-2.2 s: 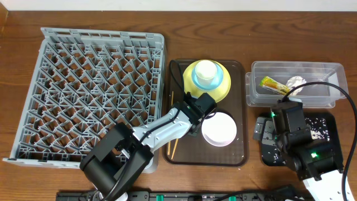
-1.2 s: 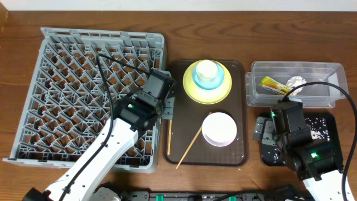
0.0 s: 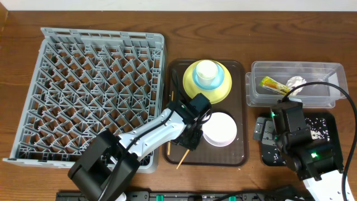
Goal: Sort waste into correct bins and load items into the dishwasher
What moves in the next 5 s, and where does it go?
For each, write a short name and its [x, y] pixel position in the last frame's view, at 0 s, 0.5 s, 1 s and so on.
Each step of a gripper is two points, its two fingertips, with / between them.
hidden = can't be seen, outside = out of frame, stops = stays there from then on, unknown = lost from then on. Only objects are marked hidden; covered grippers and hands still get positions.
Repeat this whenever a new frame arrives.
wooden chopstick: [194, 140] [194, 140] [193, 140] [191, 135] [187, 124] [159, 100] [148, 101] [153, 113] stops
white cup: [206, 71] [206, 71] [206, 71] [207, 70] [209, 65] stops
left gripper: [187, 141]/[195, 146] [187, 141]/[195, 146] [187, 142]/[193, 146] [186, 138]/[190, 141] [182, 129]/[186, 132] [156, 110]/[160, 111] [145, 106]/[151, 107] [150, 110]/[159, 112] [160, 115]/[170, 117] [170, 120]/[180, 122] [172, 122]/[184, 125]

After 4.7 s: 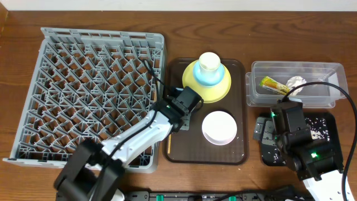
wooden chopstick: [171, 122] [171, 122] [172, 122] [175, 123] [178, 122] [180, 117] [163, 107] [148, 101] [148, 106] [148, 109] [147, 112]
left gripper: [173, 122]/[185, 124] [171, 123]/[183, 126] [170, 123]/[182, 126] [173, 124]/[182, 126] [176, 123]/[181, 125] [178, 120]/[183, 121] [161, 113]/[166, 114] [146, 109]/[151, 109] [146, 109]/[153, 110] [147, 107]/[156, 109] [148, 105]/[159, 107]

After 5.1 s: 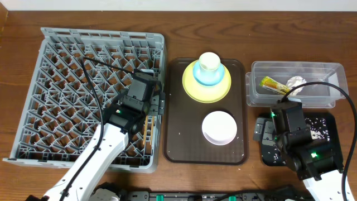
light blue bowl: [209, 73] [209, 73] [209, 73] [209, 73] [209, 73] hidden hidden hidden [202, 92] stops
yellow plate: [206, 81] [206, 81] [206, 81] [206, 81] [206, 81] [206, 84] [204, 90] [202, 97] [201, 100] stops
right gripper: [258, 128]/[269, 131] [247, 113]/[260, 116] [237, 97]/[251, 100] [216, 86]/[231, 87] [194, 90]/[206, 89] [192, 97]/[204, 94] [192, 99]/[205, 96] [193, 102]/[207, 98] [193, 100]/[208, 96] [194, 95]/[209, 91] [194, 94]/[209, 91]

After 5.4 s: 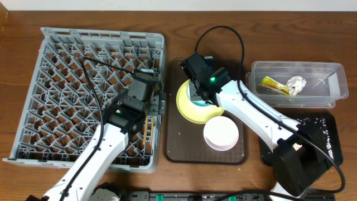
left gripper: [148, 105]/[160, 107] [148, 105]/[160, 107] [148, 105]/[160, 107] [148, 105]/[160, 107] [150, 104]/[162, 106] [156, 102]/[169, 104] [164, 88]/[181, 91] [190, 73]/[208, 79] [221, 85]/[236, 93] [215, 83]/[229, 96] [211, 82]/[224, 98]
right gripper: [194, 94]/[209, 90] [199, 94]/[213, 90] [206, 90]/[219, 87] [260, 81]/[272, 84] [295, 76]/[307, 83] [303, 77]/[316, 85] [307, 78]/[319, 86] stops

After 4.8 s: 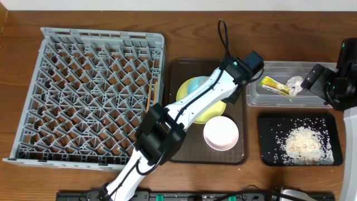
white cup: [210, 87] [204, 86] hidden [148, 42] [148, 47] [146, 51] [140, 53] [141, 53] [147, 53] [143, 53] [143, 52]
left gripper: [212, 82]/[225, 98] [205, 80]/[217, 96] [181, 57]/[197, 69] [152, 36]/[157, 43] [145, 37]/[146, 42] [142, 42]/[144, 48] [136, 44]/[139, 51] [137, 45]/[141, 51] [142, 46]/[146, 51] [138, 48]/[142, 53] [138, 48]/[141, 53]

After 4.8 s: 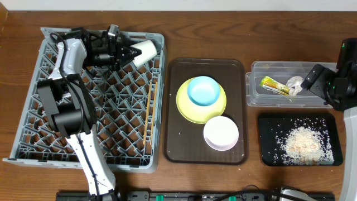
white cup: [143, 52] [143, 52] [143, 50] [138, 56] [134, 61] stops
pale pink bowl: [221, 133] [221, 133] [221, 133] [221, 133] [221, 133] [221, 133] [221, 133] [221, 133] [218, 134] [194, 138] [189, 138]
left gripper: [138, 48]/[141, 54] [138, 47]/[142, 52] [138, 46]/[141, 51] [127, 44]/[132, 52] [117, 41]/[123, 52] [134, 49]/[139, 61] [183, 99]/[194, 107] [210, 136]/[224, 143] [204, 142]/[213, 147] [194, 132]/[202, 137] [206, 148]/[217, 153]

